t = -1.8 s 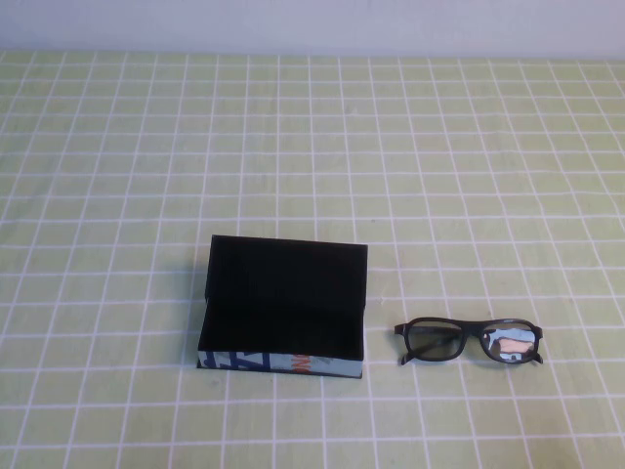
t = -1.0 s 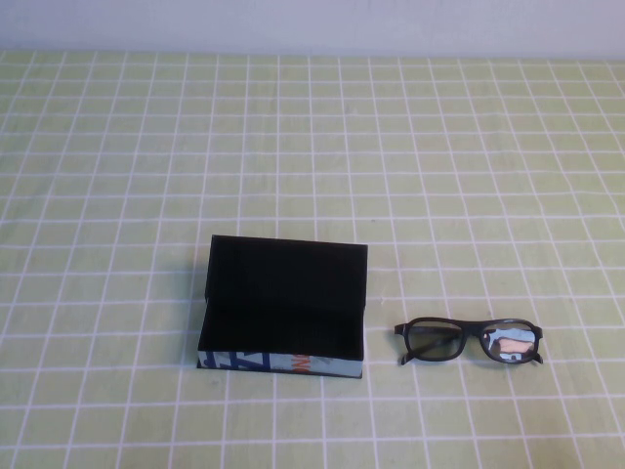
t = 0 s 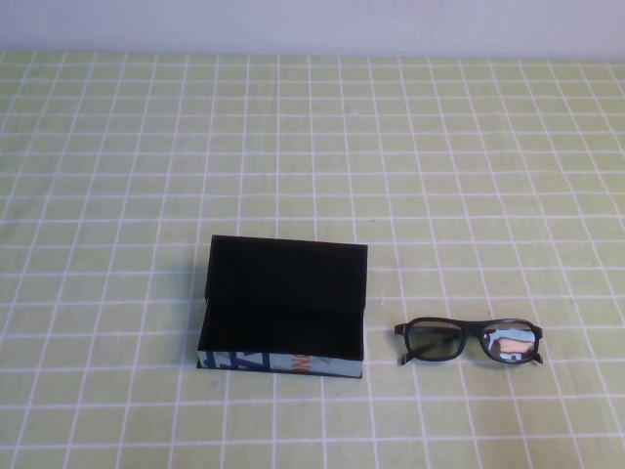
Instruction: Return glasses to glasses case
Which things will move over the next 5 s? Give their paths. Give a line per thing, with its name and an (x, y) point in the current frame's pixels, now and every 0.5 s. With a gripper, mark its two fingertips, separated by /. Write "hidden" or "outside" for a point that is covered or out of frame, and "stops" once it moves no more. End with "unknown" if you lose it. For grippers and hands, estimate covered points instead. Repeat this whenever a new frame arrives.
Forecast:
black-framed glasses: (469, 340) (469, 340) (469, 340) (469, 340) (469, 340) (469, 340) (470, 339) (469, 333) (471, 339) (475, 344) (421, 319)
robot's right gripper: outside (597, 422)/(597, 422) (566, 411)/(566, 411) (489, 351)/(489, 351) (482, 330)/(482, 296) (467, 335)/(463, 303) (472, 343)/(467, 312) (473, 350)/(469, 322) (477, 342)/(475, 330) (479, 342)/(478, 339) (421, 325)/(421, 323)

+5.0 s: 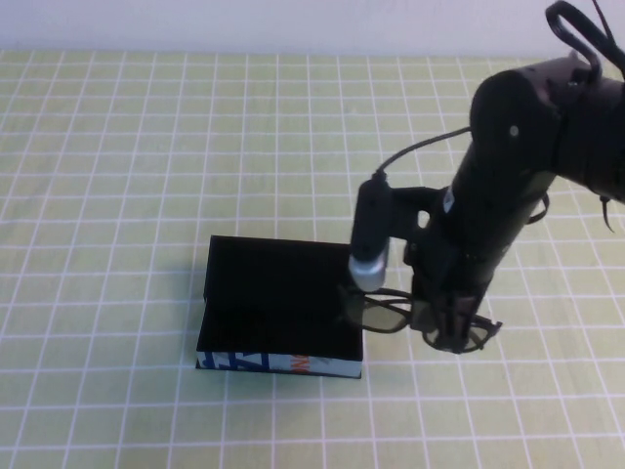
black-framed glasses: (421, 319) (365, 326) (309, 333) (287, 334) (287, 330) (286, 326) (283, 329) stops
robot's right gripper: (421, 325)/(421, 323) (296, 329)/(296, 328) (291, 335)/(291, 334) (291, 340)/(291, 339) (290, 341)/(290, 340) (288, 328)/(288, 327) (284, 332)/(284, 331) (283, 339)/(283, 336) (295, 312)/(298, 285) (334, 221)/(334, 220) (368, 192)/(368, 192)

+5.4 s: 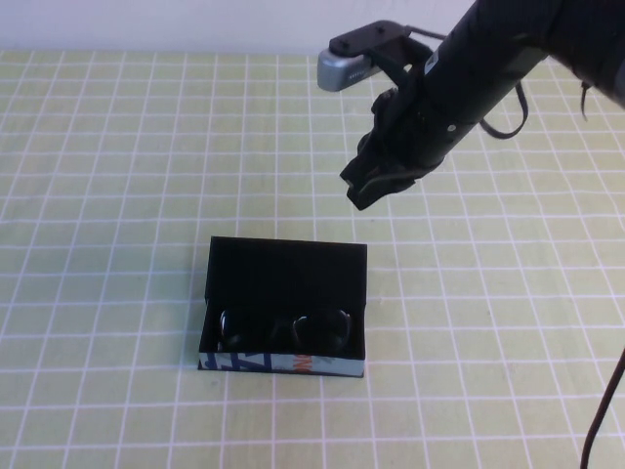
black glasses case with patterned side: (284, 307) (284, 307) (284, 307) (284, 307) (284, 308) (285, 310) (280, 314) (270, 319) (268, 332) stops
robot's left gripper: outside (63, 398)/(63, 398) (235, 411)/(235, 411) (262, 379)/(262, 379) (264, 379)/(264, 379) (263, 379)/(263, 379) (262, 379)/(262, 379) (262, 377)/(262, 377) (250, 393)/(250, 393) (192, 376)/(192, 376) (21, 337)/(21, 337)
robot's right gripper: (356, 199)/(356, 199) (347, 218)/(347, 218) (346, 217)/(346, 217) (333, 190)/(333, 190) (316, 222)/(316, 222) (300, 239)/(300, 239) (294, 242)/(294, 242) (285, 267)/(285, 267) (263, 290)/(263, 290) (281, 344)/(281, 344) (282, 313)/(282, 313)

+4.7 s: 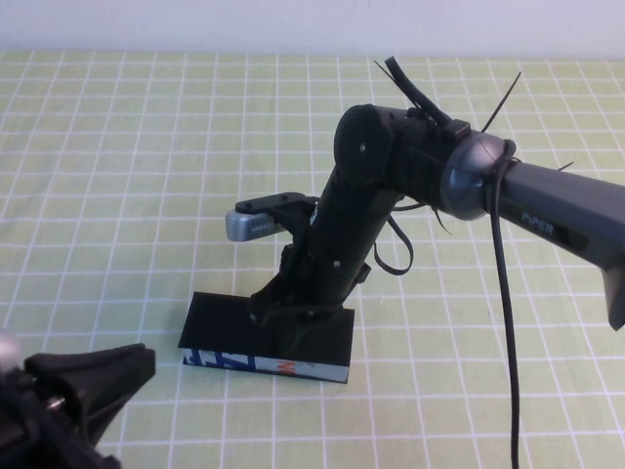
robot's left gripper: (151, 358)/(151, 358) outside outside outside outside outside outside outside outside outside outside
robot's right gripper: (282, 347)/(282, 347) (312, 280)/(312, 280) (486, 308)/(486, 308) (558, 397)/(558, 397) (581, 381)/(581, 381) outside outside outside stops

